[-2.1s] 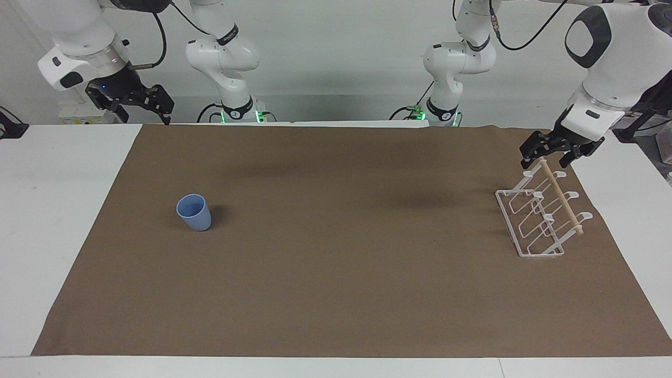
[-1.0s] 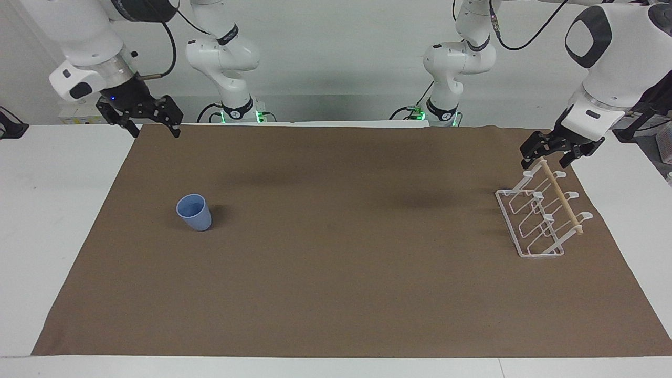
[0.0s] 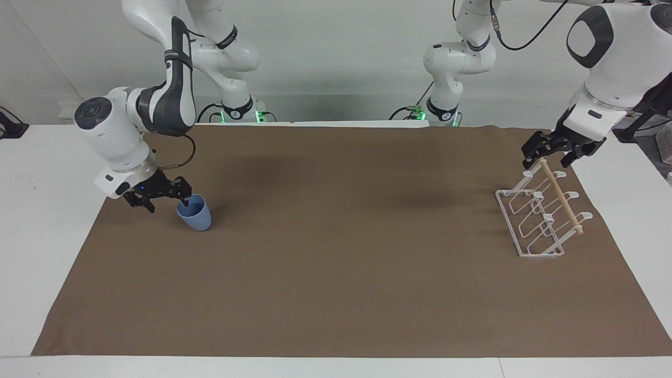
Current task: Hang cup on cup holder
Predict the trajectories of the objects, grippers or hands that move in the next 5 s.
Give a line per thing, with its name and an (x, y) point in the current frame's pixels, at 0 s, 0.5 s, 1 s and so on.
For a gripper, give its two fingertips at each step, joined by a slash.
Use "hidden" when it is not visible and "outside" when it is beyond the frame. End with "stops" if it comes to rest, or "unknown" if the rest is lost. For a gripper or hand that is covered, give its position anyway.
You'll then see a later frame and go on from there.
blue cup: (194, 212) (194, 212) (194, 212) (195, 205) (250, 167) (328, 144) (370, 146) (371, 153) stops
robot's left gripper: (528, 165)/(564, 163) (528, 165)/(564, 163) (528, 165)/(564, 163) (528, 165)/(563, 163) (523, 158)/(558, 156) (495, 155)/(523, 147) (452, 152)/(467, 134) (435, 163)/(436, 139) (410, 160)/(407, 136) (391, 167)/(386, 143) (378, 173)/(374, 149)
robot's right gripper: (155, 210)/(186, 204) (165, 216)/(192, 211) (178, 217)/(187, 215) (184, 208)/(186, 207) (238, 172)/(239, 171) (330, 147)/(330, 146) (367, 149)/(367, 149) (360, 158)/(361, 158) stops

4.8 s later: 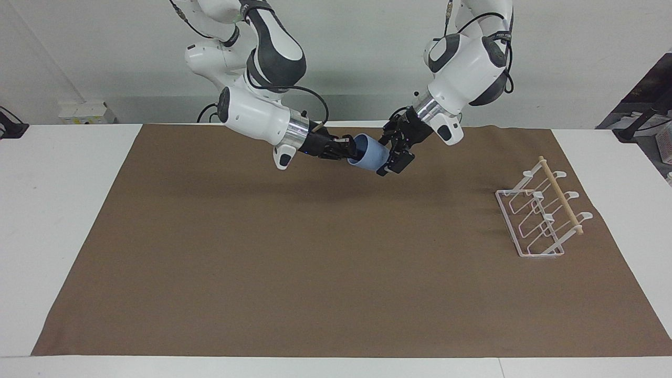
blue cup: (371, 153) (369, 153) (381, 156) (419, 167) (475, 176) (543, 182) (556, 196) (571, 203) (570, 207) (564, 210) (554, 213)
robot's left gripper: (381, 173)/(377, 149) (374, 171)/(371, 151) (372, 170)/(369, 150) (402, 181)/(398, 160) (486, 187)/(479, 167) (558, 194)/(548, 172) (569, 210)/(561, 187) (581, 216)/(574, 191) (579, 220)/(572, 195) (574, 222)/(568, 198) (564, 225)/(558, 201)
robot's right gripper: (361, 158)/(362, 158) (360, 158)/(361, 158) (348, 163)/(359, 160) (261, 180)/(283, 174) (163, 144)/(198, 146) (134, 120)/(172, 122) (138, 125)/(176, 128) (136, 123)/(174, 125) stops

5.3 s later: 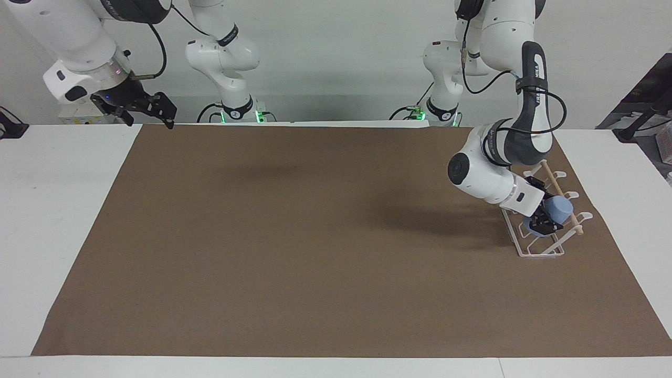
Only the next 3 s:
blue cup: (549, 215) (538, 231) stops
robot's left gripper: (561, 226)/(554, 200) (558, 228)/(551, 198) (573, 217)/(569, 184) (564, 198)/(563, 168) (535, 185)/(554, 163) (529, 178)/(563, 169) (543, 171)/(580, 168)

